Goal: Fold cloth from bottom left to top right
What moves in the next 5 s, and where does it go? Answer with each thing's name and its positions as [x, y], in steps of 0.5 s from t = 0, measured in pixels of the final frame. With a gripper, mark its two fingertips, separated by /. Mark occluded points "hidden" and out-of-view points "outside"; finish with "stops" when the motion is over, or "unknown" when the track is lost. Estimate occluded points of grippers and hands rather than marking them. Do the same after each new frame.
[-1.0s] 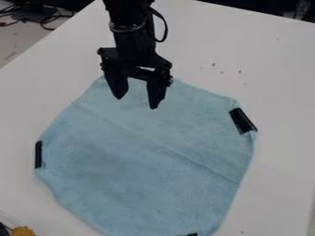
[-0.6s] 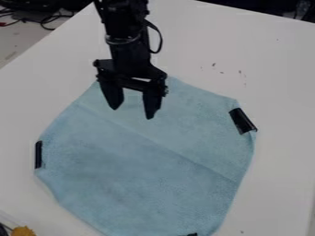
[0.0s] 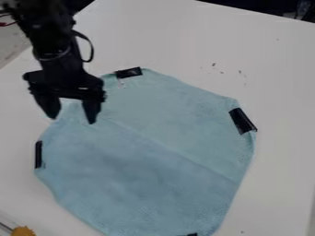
light blue cloth: [147, 157] [147, 157] [147, 157] [147, 157] [147, 157] [147, 157] [142, 158] [129, 159] [134, 158] [142, 156] [148, 155]
black robot gripper: [53, 119]/[92, 124] [15, 132]/[53, 136] [0, 147]/[38, 151] [4, 155]/[42, 156] [9, 159]/[44, 160] [29, 157]/[41, 158] [31, 156]/[37, 157] [28, 143]/[35, 144] [56, 122]/[63, 124] [102, 128]/[109, 129] [123, 130]/[129, 131]

